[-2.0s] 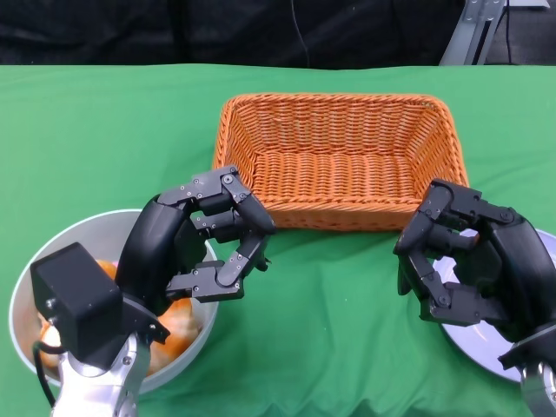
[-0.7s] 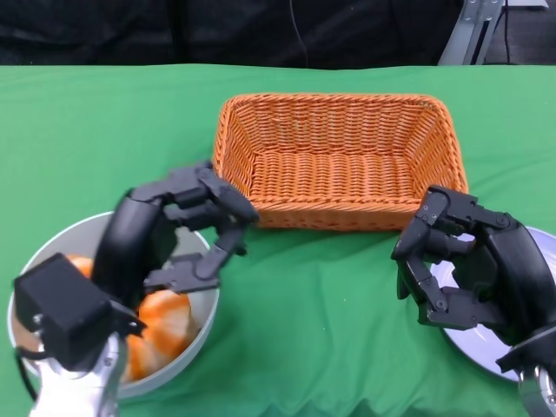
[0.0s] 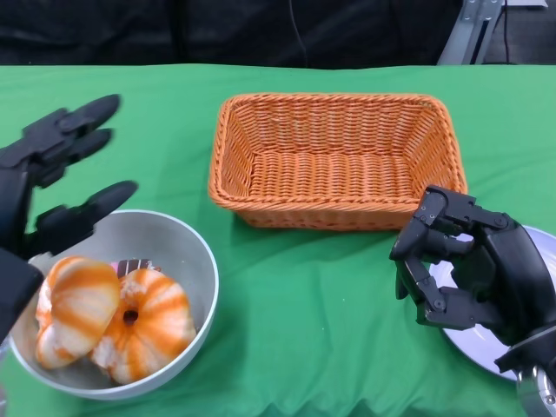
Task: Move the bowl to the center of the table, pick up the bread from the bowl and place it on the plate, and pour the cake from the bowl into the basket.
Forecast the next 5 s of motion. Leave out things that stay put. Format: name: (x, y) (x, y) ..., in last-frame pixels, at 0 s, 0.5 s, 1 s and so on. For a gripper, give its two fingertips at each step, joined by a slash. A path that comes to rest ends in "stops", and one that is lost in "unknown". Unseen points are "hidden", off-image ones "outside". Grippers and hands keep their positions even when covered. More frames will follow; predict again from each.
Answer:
grey bowl: (115, 304) (115, 304) (115, 304) (115, 304) (115, 304) (116, 305) (119, 306) (135, 312) (149, 318) (164, 322) (171, 322)
orange-striped ring bread: (80, 310) (80, 310) (80, 310) (80, 310) (80, 310) (81, 311) (83, 312) (99, 315) (111, 320) (126, 321) (134, 320)
orange-striped ring bread: (142, 325) (142, 325) (142, 325) (142, 325) (142, 325) (144, 326) (148, 327) (162, 335) (173, 342) (187, 347) (192, 347)
pink and brown cake slice: (122, 278) (122, 278) (122, 278) (122, 278) (122, 278) (124, 278) (127, 279) (142, 282) (156, 287) (174, 291) (182, 292)
left black gripper: (135, 186)/(117, 100) (107, 214)/(81, 149) (79, 242)/(45, 198) (62, 252)/(34, 215) (58, 249)/(37, 219) (63, 253)/(45, 228) (70, 260)/(56, 236) (88, 260)/(76, 235) (104, 265)/(90, 238) (121, 267)/(109, 239) (136, 263)/(116, 237)
right black gripper: (400, 261)/(392, 257) (396, 264)/(387, 261) (392, 268)/(383, 264) (390, 270)/(381, 266) (389, 271)/(380, 268) (389, 271)/(380, 268) (389, 270)/(381, 267) (389, 270)/(381, 267) (387, 272)/(378, 268) (384, 272)/(375, 268) (379, 272)/(370, 268)

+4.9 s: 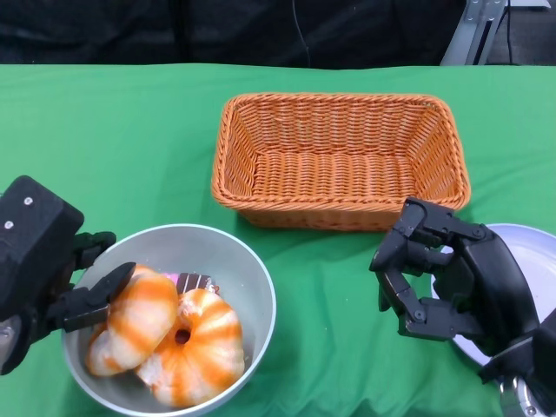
grey bowl: (169, 322) (178, 321) (191, 319) (202, 316) (227, 318) (248, 321) (264, 325) (278, 327) (289, 330) (304, 335) (316, 339)
orange-striped ring bread: (132, 321) (142, 317) (155, 312) (165, 311) (188, 313) (208, 314) (223, 315) (236, 317) (246, 319) (261, 321) (273, 322)
orange-striped ring bread: (191, 347) (197, 347) (210, 344) (221, 342) (242, 346) (261, 350) (275, 354) (288, 359) (297, 362) (310, 367) (320, 372)
pink and brown cake slice: (180, 292) (190, 291) (203, 288) (211, 287) (232, 289) (251, 291) (267, 294) (280, 297) (291, 298) (306, 302) (320, 306)
left black gripper: (134, 264)/(115, 237) (145, 259)/(122, 235) (156, 253)/(131, 231) (165, 252)/(141, 230) (186, 251)/(163, 230) (204, 250)/(183, 230) (220, 249)/(199, 228) (234, 249)/(213, 227) (243, 250)/(225, 227) (255, 251)/(240, 227) (266, 250)/(254, 225)

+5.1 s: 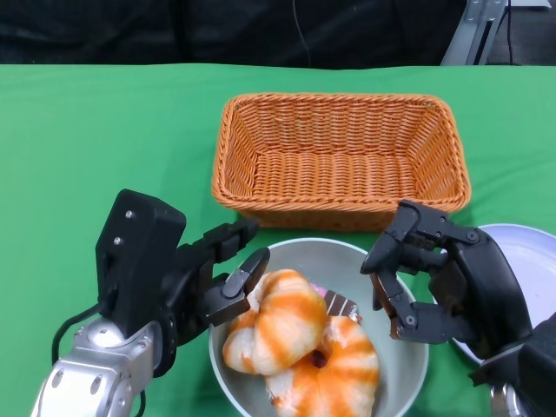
left black gripper: (268, 249)/(257, 224) (251, 248)/(241, 214) (228, 248)/(218, 200) (192, 243)/(188, 184) (174, 248)/(176, 189) (162, 242)/(181, 234) (154, 242)/(172, 236) (159, 242)/(178, 236) (165, 242)/(183, 236) (169, 242)/(188, 236) (171, 241)/(190, 234)
right black gripper: (373, 275)/(362, 271) (373, 275)/(362, 271) (374, 276)/(362, 273) (375, 280)/(363, 276) (376, 285)/(364, 281) (385, 288)/(373, 284) (356, 310)/(329, 270) (335, 337)/(297, 280) (313, 363)/(264, 290) (299, 376)/(244, 296) (294, 371)/(243, 297)

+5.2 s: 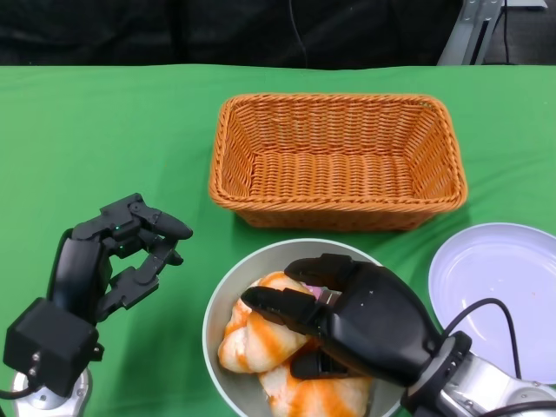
grey bowl: (312, 340) (304, 334) stops
orange-striped ring bread: (268, 322) (261, 316) (260, 314) (270, 295) (281, 275) (367, 249) (454, 222) (487, 230) (507, 246) (526, 262) (525, 280)
pink and brown cake slice: (316, 307) (308, 302) hidden hidden (301, 308) stops
left black gripper: (172, 241)/(191, 234) (175, 241)/(192, 234) (175, 243)/(190, 237) (173, 244)/(189, 238) (171, 245)/(188, 239) (166, 246)/(182, 240) (160, 247)/(176, 241) (158, 246)/(174, 240) (158, 245)/(172, 238) (157, 243)/(171, 236) (157, 247)/(171, 241)
right black gripper: (292, 368)/(242, 297) (278, 354)/(233, 288) (275, 344)/(240, 291) (289, 329)/(256, 271) (302, 314)/(273, 252) (379, 284)/(365, 223) (456, 254)/(458, 194) (485, 261)/(490, 204) (502, 277)/(507, 223) (519, 293)/(525, 242) (517, 310)/(518, 258)

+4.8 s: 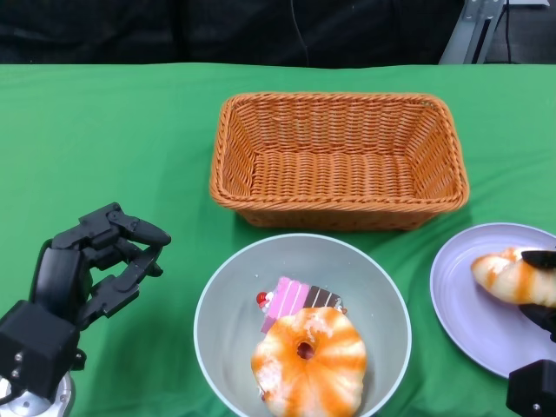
orange-striped ring bread: (527, 277) (520, 284) (483, 271) (490, 289) stops
lavender plate: (520, 304) (519, 302) (506, 288) stops
left black gripper: (156, 247)/(170, 241) (157, 248)/(172, 242) (157, 248)/(171, 242) (158, 251)/(172, 245) (160, 253)/(173, 247) (161, 255)/(175, 248) (162, 255)/(177, 249) (164, 253)/(181, 247) stops
right black gripper: (520, 307)/(522, 255) (513, 315)/(512, 262) (485, 326)/(491, 246) (467, 319)/(478, 232) (413, 333)/(413, 237) (367, 349)/(343, 243) (334, 376)/(290, 276) (338, 406)/(280, 315) (333, 413)/(271, 335) (330, 415)/(265, 352) (330, 415)/(264, 362)

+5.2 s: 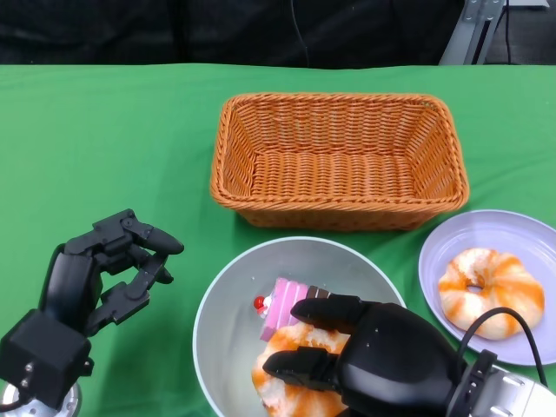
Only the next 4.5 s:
grey bowl: (303, 341) (301, 345) (301, 340) (303, 334) (302, 332) (301, 330) (303, 329) (304, 327) (309, 315) (309, 312)
orange-striped ring bread: (309, 378) (302, 382) (300, 377) (300, 370) (298, 367) (296, 364) (297, 361) (298, 358) (304, 346) (308, 346)
pink and brown cake slice: (298, 311) (294, 314) (295, 311) (298, 308) (299, 306) (300, 303) (304, 299) (308, 296) (316, 285) (318, 280)
left black gripper: (164, 255)/(183, 249) (165, 260)/(183, 255) (166, 264)/(186, 258) stops
right black gripper: (330, 415)/(264, 367) (323, 415)/(254, 373) (313, 415)/(249, 362) (310, 410)/(250, 351) (304, 403)/(250, 344) (297, 396)/(251, 341) (293, 387)/(256, 343) (290, 379)/(260, 344) (293, 358)/(275, 329) (296, 324)/(280, 312)

